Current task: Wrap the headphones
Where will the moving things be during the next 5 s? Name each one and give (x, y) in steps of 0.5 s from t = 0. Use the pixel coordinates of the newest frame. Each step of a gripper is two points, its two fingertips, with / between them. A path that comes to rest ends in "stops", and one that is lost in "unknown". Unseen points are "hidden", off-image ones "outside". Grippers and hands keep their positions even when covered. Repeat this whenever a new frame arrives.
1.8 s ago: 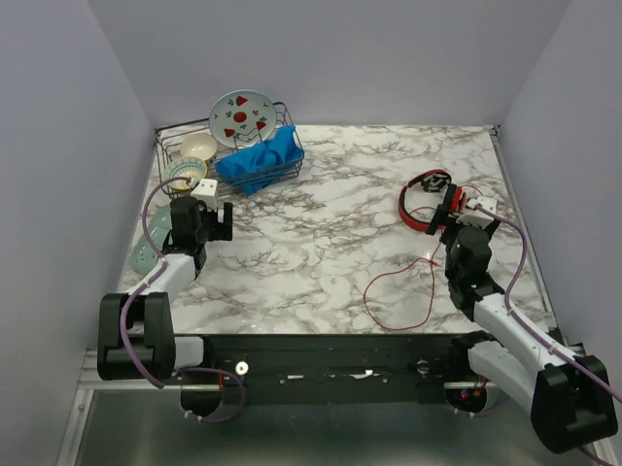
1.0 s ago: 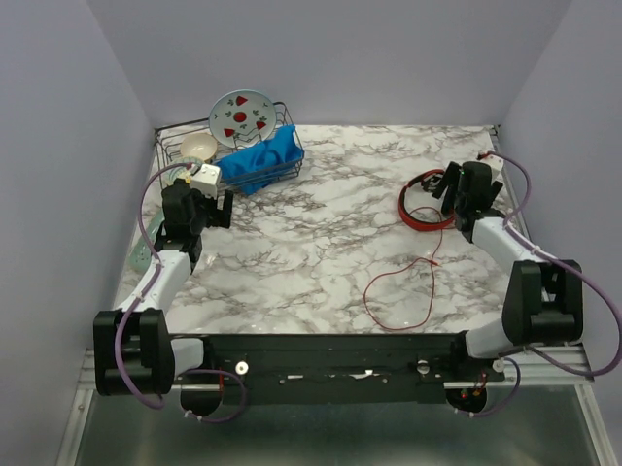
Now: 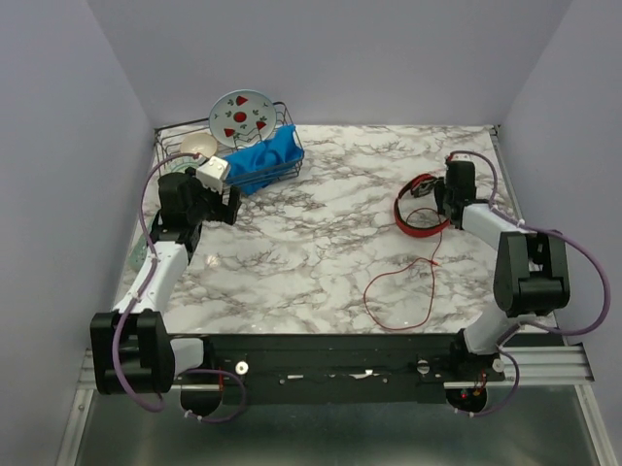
red and black wired headphones: (424, 205) (361, 207) (326, 215) (318, 221) (320, 221) (321, 208) (314, 186) (316, 191) (321, 198) (324, 204) (322, 208)
robot's left gripper: (215, 188)/(242, 201) (264, 150)/(285, 179) (278, 145)/(297, 180) (302, 169)/(314, 205) (311, 183)/(315, 194) (299, 178)/(305, 187) (281, 164)/(289, 171) (274, 165)/(286, 175) (282, 172)/(304, 202) (289, 165)/(309, 197) (295, 156)/(312, 174)
robot's right gripper: (445, 206)/(456, 205) (359, 178)/(365, 168) (326, 196)/(328, 184) (321, 196)/(323, 185) (321, 196)/(323, 185) (326, 189)/(345, 171) (334, 183)/(360, 178) (343, 188)/(343, 188) (341, 158)/(341, 158) (323, 165)/(323, 165) (317, 171)/(317, 171)

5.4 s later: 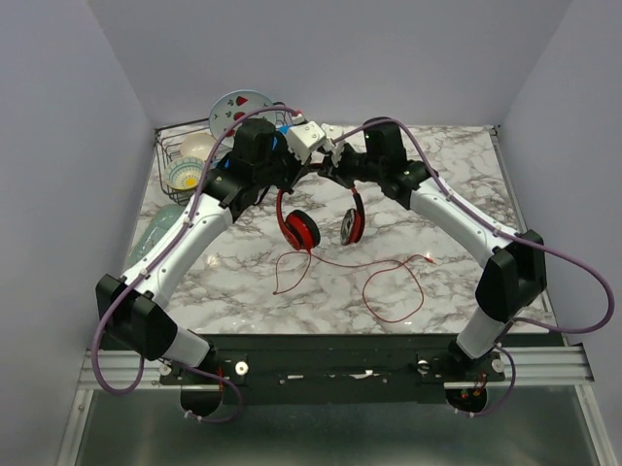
red and black wired headphones: (320, 210) (313, 200) (308, 192) (310, 190) (317, 190) (316, 185) (300, 161) (274, 100) (262, 62) (254, 55) (265, 110)
robot's left gripper: (308, 170)/(308, 170) (286, 173)/(286, 173) (275, 162)/(275, 162) (272, 164)/(277, 165) (266, 163)/(294, 175) (281, 176)/(283, 176) (274, 165)/(274, 165) (227, 76)/(227, 76) (216, 57)/(216, 57) (207, 49)/(207, 49) (224, 98)/(224, 98)
robot's right gripper: (319, 171)/(319, 171) (321, 168)/(345, 145) (320, 188)/(348, 177) (332, 185)/(343, 181) (338, 176)/(348, 169) (338, 175)/(348, 166) (323, 167)/(349, 142) (326, 202)/(347, 171) (315, 222)/(334, 200) (327, 230)/(332, 225) (349, 231)/(349, 231)

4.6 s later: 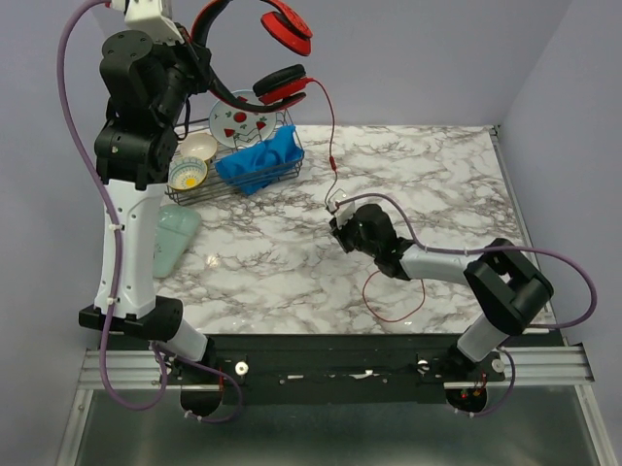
red and black wired headphones: (253, 54) (268, 123) (295, 162) (320, 201) (331, 228) (337, 241) (350, 252) (352, 254) (345, 251) (342, 193) (332, 131)
robot's left gripper: (206, 49)/(206, 49) (226, 112)/(226, 112) (254, 135)/(254, 135) (297, 166)/(297, 166) (318, 186)/(318, 186) (325, 204)/(325, 204) (341, 217)/(341, 217) (346, 219)/(346, 219) (336, 214)/(336, 214) (328, 184)/(328, 184) (300, 104)/(300, 104)
robot's right gripper: (330, 231)/(331, 230) (364, 213)/(364, 213) (405, 150)/(405, 150) (389, 104)/(389, 104) (421, 85)/(421, 85) (418, 69)/(418, 69) (408, 66)/(408, 66) (417, 122)/(417, 122) (450, 126)/(450, 126) (421, 143)/(421, 143) (342, 163)/(344, 162)

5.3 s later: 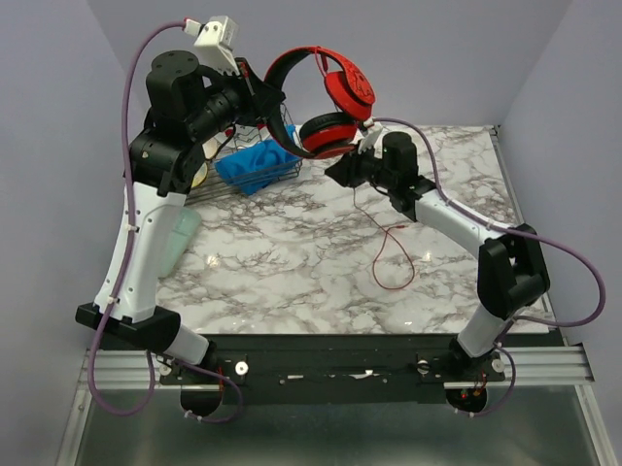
red and black wired headphones: (321, 104) (283, 72) (247, 58) (228, 81) (260, 133) (304, 181) (312, 193) (318, 194) (327, 158) (317, 109) (275, 69)
robot's left gripper: (281, 91)/(281, 91) (250, 67)/(250, 67) (198, 59)/(198, 59) (171, 80)/(171, 80) (236, 131)/(236, 131) (272, 148)/(272, 148) (285, 161)/(285, 161) (293, 164)/(293, 164) (295, 118)/(295, 118) (278, 86)/(278, 86) (235, 63)/(235, 63)
robot's right gripper: (324, 172)/(329, 170) (317, 198)/(322, 196) (291, 225)/(291, 225) (279, 247)/(279, 247) (301, 186)/(301, 186) (368, 122)/(368, 122) (382, 132)/(382, 132) (376, 132)/(377, 131) (317, 173)/(321, 170) (308, 199)/(312, 196) (304, 223)/(304, 223)

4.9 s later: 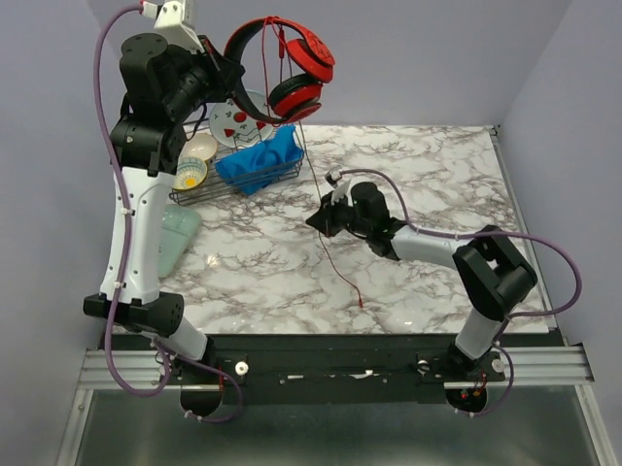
red and black wired headphones: (282, 71) (229, 60) (254, 117) (290, 170) (308, 194) (313, 200) (325, 172) (329, 147) (292, 113) (282, 156) (289, 200)
robot's left gripper: (240, 65)/(240, 65) (187, 66)/(187, 66) (208, 105)/(208, 105) (256, 133)/(256, 133) (285, 158)/(285, 158) (293, 164)/(293, 164) (300, 135)/(300, 135) (298, 118)/(298, 118) (244, 96)/(244, 96) (232, 141)/(232, 141) (270, 189)/(270, 189)
robot's right gripper: (306, 221)/(306, 221) (272, 245)/(272, 245) (281, 215)/(281, 215) (345, 140)/(345, 140) (375, 136)/(375, 136) (379, 148)/(379, 148) (326, 160)/(330, 157) (319, 174)/(320, 174) (283, 192)/(283, 192) (281, 216)/(281, 216) (302, 223)/(302, 223)

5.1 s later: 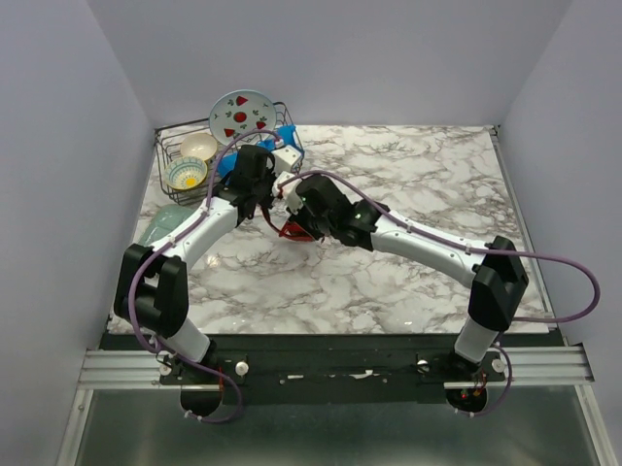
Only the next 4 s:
red and black wired headphones: (291, 209) (292, 239) (293, 248) (290, 250) (289, 249) (271, 245) (245, 243) stops
robot's left gripper: (273, 191)/(273, 191) (274, 218)/(274, 218) (275, 223)/(275, 223) (275, 225)/(275, 225) (274, 224)/(274, 224) (249, 220)/(249, 220) (218, 229)/(219, 229) (204, 219)/(229, 231) (186, 202)/(216, 215)
robot's right gripper: (307, 219)/(307, 219) (319, 223)/(320, 222) (324, 233)/(324, 232) (317, 237)/(322, 231) (326, 248)/(336, 237) (331, 240)/(343, 227) (334, 235)/(347, 222) (339, 231)/(354, 217) (384, 209)/(410, 203)

